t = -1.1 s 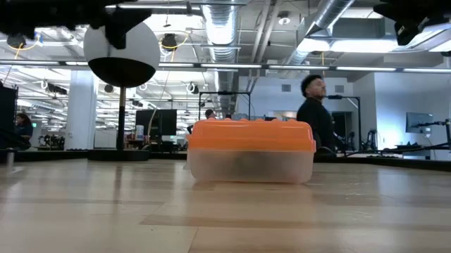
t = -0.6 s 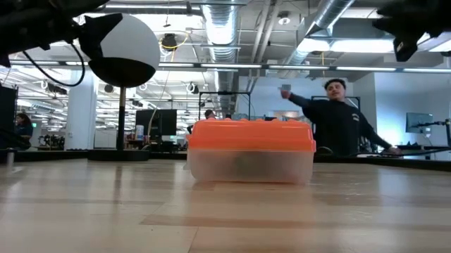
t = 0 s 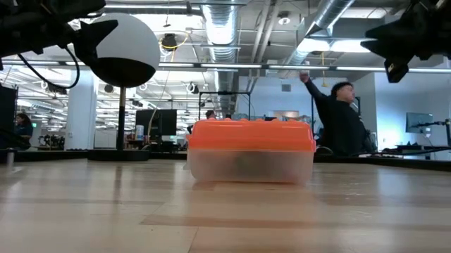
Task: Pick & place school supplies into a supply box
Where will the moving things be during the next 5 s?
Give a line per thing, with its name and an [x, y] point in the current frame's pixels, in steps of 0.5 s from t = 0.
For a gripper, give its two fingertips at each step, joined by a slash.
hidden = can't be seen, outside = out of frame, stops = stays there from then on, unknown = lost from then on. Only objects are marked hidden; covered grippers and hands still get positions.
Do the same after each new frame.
robot's left gripper: [117, 21]/[105, 2] [119, 28]/[107, 10] [121, 50]/[112, 33] [118, 51]/[106, 34] [116, 54]/[100, 40] [116, 59]/[102, 43] stops
robot's right gripper: [365, 36]/[361, 44] [360, 58]/[357, 66] [357, 58]/[353, 66] [360, 56]/[355, 64] stops

